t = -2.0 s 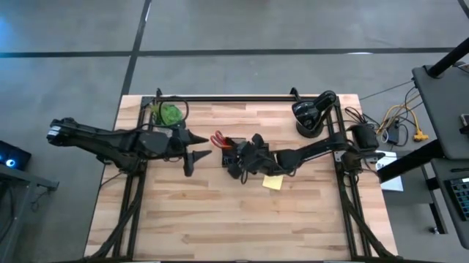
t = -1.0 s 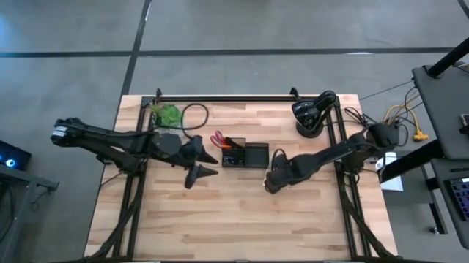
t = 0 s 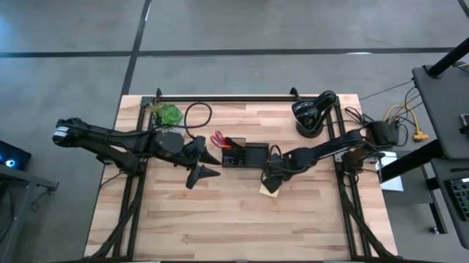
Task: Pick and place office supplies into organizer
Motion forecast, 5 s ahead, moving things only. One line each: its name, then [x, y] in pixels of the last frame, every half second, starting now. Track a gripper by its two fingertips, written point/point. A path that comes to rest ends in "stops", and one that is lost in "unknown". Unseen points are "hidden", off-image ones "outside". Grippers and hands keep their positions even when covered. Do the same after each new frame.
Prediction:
yellow sticky note pad: [270, 188] [270, 188] [269, 188] [267, 185] [263, 183] [261, 183] [261, 184] [260, 180] [258, 167] [256, 156] [256, 157]
robot's right gripper: [273, 181]/[278, 176] [273, 179]/[278, 174] [275, 188]/[281, 182] [272, 185]/[278, 180] [266, 182]/[273, 176] [263, 182]/[270, 174] [264, 179]/[267, 175] [266, 181]/[266, 181] [261, 164]/[261, 164] [263, 149]/[263, 149] [261, 151]/[262, 150]

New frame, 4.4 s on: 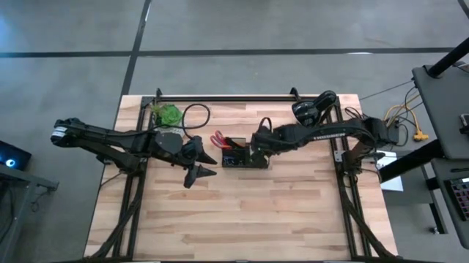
robot's left gripper: [216, 163]/[216, 171] [217, 161]/[216, 170] [217, 161]/[216, 170] [202, 144]/[201, 154] [187, 152]/[183, 162] [158, 148]/[152, 158] [164, 155]/[158, 165] [173, 152]/[170, 161] [182, 157]/[179, 165] stops
robot's right gripper: [264, 148]/[264, 148] [260, 152]/[260, 152] [256, 153]/[262, 147] [236, 144]/[242, 136] [236, 156]/[240, 147] [260, 155]/[260, 146] [279, 156]/[275, 146] [297, 153]/[293, 145] [302, 150]/[299, 143] stops

